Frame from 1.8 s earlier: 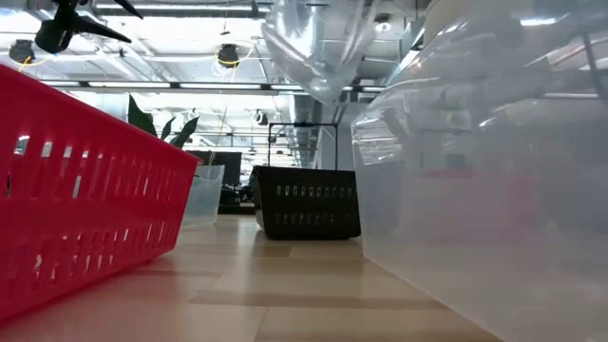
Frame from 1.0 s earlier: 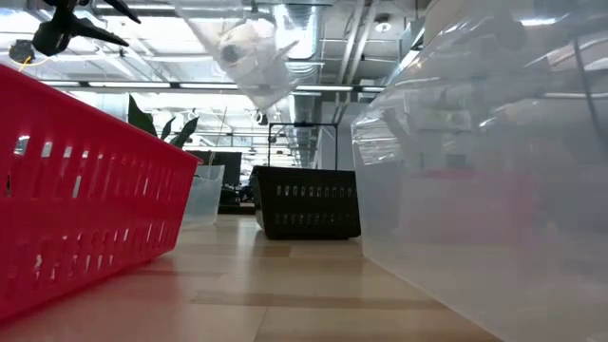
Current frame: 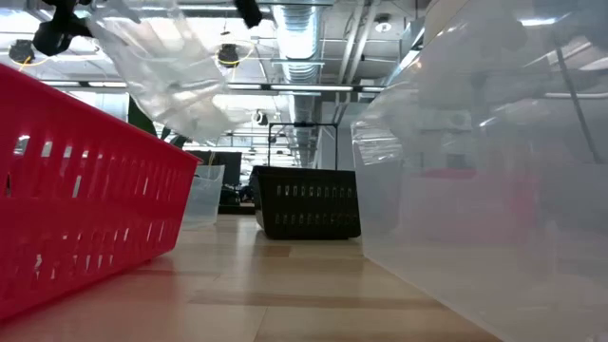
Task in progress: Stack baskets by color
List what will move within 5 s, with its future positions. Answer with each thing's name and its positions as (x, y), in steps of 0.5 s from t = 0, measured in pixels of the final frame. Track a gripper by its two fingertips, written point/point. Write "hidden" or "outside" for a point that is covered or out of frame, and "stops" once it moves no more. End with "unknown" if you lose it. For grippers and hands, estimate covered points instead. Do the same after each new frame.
clear plastic bin: (163, 65) (179, 71) (184, 76) (154, 97) (164, 96) (193, 105) (206, 115) (202, 123) (206, 128) (203, 131) (200, 134)
clear plastic bin: (179, 195) (179, 195) (179, 195) (183, 192) (188, 191) (194, 190) (202, 189) (207, 188) (213, 188) stops
black slotted basket: (310, 203) (310, 203) (310, 203) (310, 203) (310, 203) (310, 203) (312, 203) (318, 203) (327, 203) stops
robot's right gripper: outside (143, 2)/(143, 2) (145, 11)/(145, 11) (110, 29)/(110, 29) (125, 29)/(125, 29) (150, 51)/(150, 51) (161, 63)/(163, 66) (159, 62)/(168, 70) (165, 54)/(175, 63) (212, 70)/(234, 86) (249, 113)/(259, 116)

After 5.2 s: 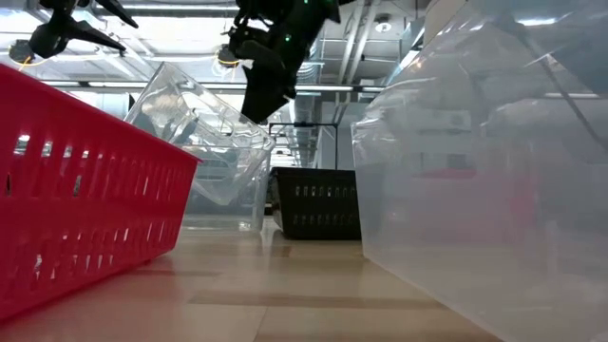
clear plastic bin: (199, 134) (199, 134) (199, 134) (198, 132) (199, 133) (171, 140) (183, 137) (195, 135) (205, 124) (209, 115) (210, 119)
clear plastic bin: (213, 188) (213, 188) (213, 188) (209, 188) (209, 188) (197, 188) (202, 188) (207, 187) (210, 187) (212, 187) (218, 187)
robot's right gripper: (241, 125)/(251, 129) (243, 154)/(251, 156) (237, 171)/(242, 173) (240, 170)/(242, 170) (237, 158)/(239, 158) (240, 157)/(241, 158) (253, 134)/(253, 134) (261, 136)/(261, 136) (273, 130)/(273, 130) (271, 121)/(271, 121) (276, 135)/(276, 135)

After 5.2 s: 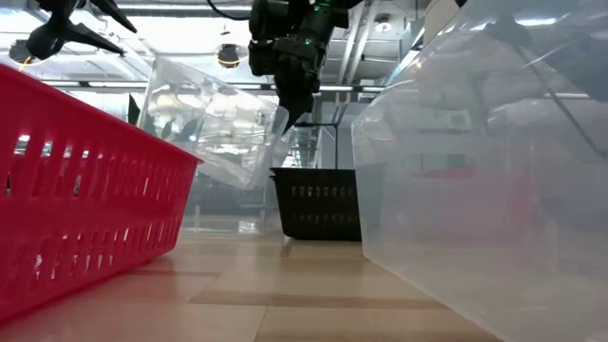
clear plastic bin: (211, 123) (216, 130) (228, 128) (233, 137) (235, 149) (235, 163) (235, 168) stops
clear plastic bin: (221, 186) (225, 185) (233, 183) stops
black slotted basket: (332, 204) (335, 204) (349, 204) (362, 205) (369, 205) stops
robot's left gripper: (125, 54)/(137, 36) (124, 55)/(136, 38) (124, 55)/(136, 38) (124, 55)/(136, 38) (124, 56)/(136, 39) (124, 56)/(136, 39) (117, 46)/(124, 23) (106, 35)/(109, 8) (106, 37)/(108, 10) (100, 45)/(102, 19) (100, 44)/(101, 18)
robot's right gripper: (278, 136)/(278, 136) (287, 141)/(287, 141) (298, 142)/(298, 142) (293, 140)/(293, 142) (281, 137)/(282, 141) (290, 76)/(294, 90) outside outside outside outside (361, 72)/(440, 106)

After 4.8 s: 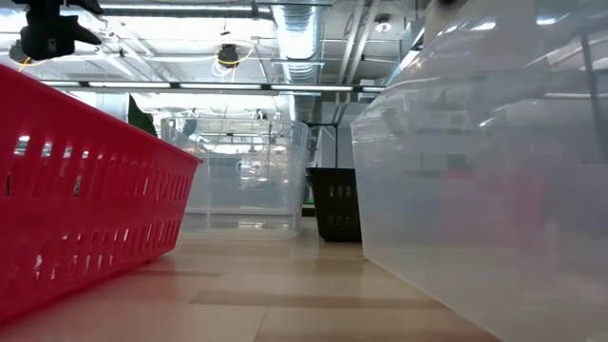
frosted plastic bin: (508, 166) (508, 166) (498, 167) (477, 166) (465, 33) (378, 31) (326, 37) (292, 47) (278, 59) (296, 74) (297, 84)
robot's right gripper: outside/(461, 45) (361, 149)/(440, 165) (377, 156)/(414, 164) (388, 136)/(389, 137) outside outside (267, 8)/(267, 8) (258, 16)/(258, 16) (239, 31)/(239, 31) (249, 40)/(249, 40) (242, 50)/(242, 50)

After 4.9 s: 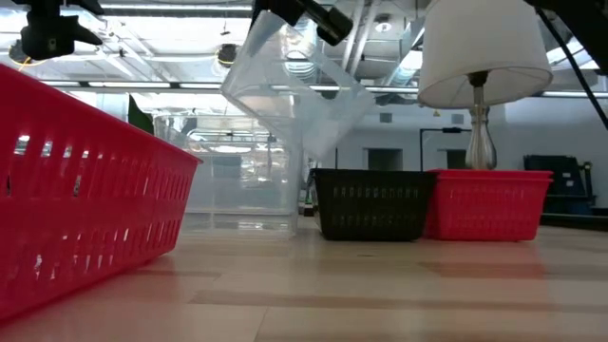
clear plastic bin: (229, 166) (233, 166) (238, 166) (247, 165) (276, 164) (295, 163) (303, 163) (309, 164) (315, 165) (321, 166) (331, 167)
clear plastic bin: (230, 181) (234, 181) (238, 181) (247, 181) (276, 181) (295, 181) (303, 181) (309, 181) (315, 181) (321, 181) (331, 181)
frosted plastic bin: (297, 85) (294, 80) (291, 76) (289, 75) (295, 91) (300, 101) (313, 98) (316, 104) (324, 108) (334, 111) (338, 121)
black slotted basket: (372, 205) (375, 205) (379, 205) (387, 205) (417, 205) (436, 205) (441, 205) (446, 206) (455, 206) (464, 206) (474, 206)
red slotted basket: (483, 205) (486, 205) (489, 205) (495, 205) (513, 206) (524, 206) (527, 206) (533, 206) (539, 206) (545, 206) (554, 206)
robot's right gripper: (245, 53)/(245, 53) (225, 28)/(225, 28) (244, 40)/(244, 40) (241, 44)/(241, 44) (229, 69)/(230, 70) (238, 80)/(238, 80) (252, 71)/(253, 71) (254, 85)/(254, 85) (266, 84)/(266, 84) (273, 90)/(273, 90) (281, 99)/(281, 99)

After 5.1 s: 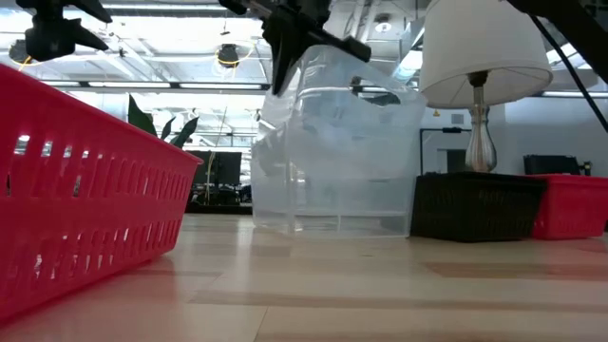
clear plastic bin: (333, 167) (322, 167) (323, 167) (279, 168) (279, 168) (279, 168) (213, 169) stops
clear plastic bin: (333, 181) (322, 181) (323, 181) (279, 182) (279, 182) (279, 182) (213, 183) stops
frosted plastic bin: (339, 123) (326, 149) (325, 151) (280, 155) (280, 155) (280, 155) (212, 149) stops
black slotted basket: (476, 206) (474, 207) (472, 207) (465, 207) (465, 207) (465, 207) (465, 207) (465, 207) (429, 207) (393, 206) (379, 206)
red slotted basket: (556, 206) (561, 206) (561, 206) (561, 206) (561, 206) (561, 206) (561, 206) (561, 206) (540, 206) (520, 206) (512, 206)
robot's left gripper: (108, 50)/(111, 27) (108, 50)/(111, 28) (108, 50)/(111, 28) (108, 51)/(113, 28) (112, 55)/(119, 34) stops
robot's right gripper: (278, 104)/(278, 104) (256, 133)/(261, 135) (225, 136)/(249, 146) (206, 117)/(220, 129) (332, 99)/(343, 101) (356, 163)/(363, 161) (309, 159)/(318, 161) (431, 144)/(436, 143) (528, 170)/(529, 170) (469, 200)/(471, 200) (455, 201)/(457, 201)

